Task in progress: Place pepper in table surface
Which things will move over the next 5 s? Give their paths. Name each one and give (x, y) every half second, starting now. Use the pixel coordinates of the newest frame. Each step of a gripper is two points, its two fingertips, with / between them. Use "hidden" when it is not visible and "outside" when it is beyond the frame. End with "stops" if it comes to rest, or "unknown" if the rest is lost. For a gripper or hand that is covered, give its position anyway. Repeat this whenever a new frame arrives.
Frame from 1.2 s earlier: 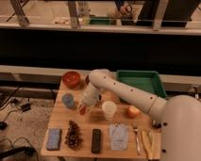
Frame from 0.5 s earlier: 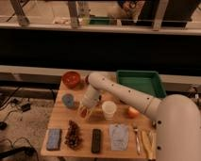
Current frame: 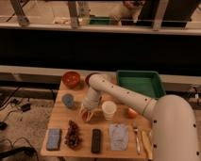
robot's right gripper: (82, 118)/(81, 118) (82, 121)/(81, 120) (83, 121)/(81, 120) (84, 122)/(79, 120) (84, 122)/(79, 120) (84, 122)/(79, 120) (84, 122)/(79, 120) (83, 121)/(81, 120) (88, 123)/(75, 118) (92, 123)/(73, 117) (91, 123)/(72, 116)

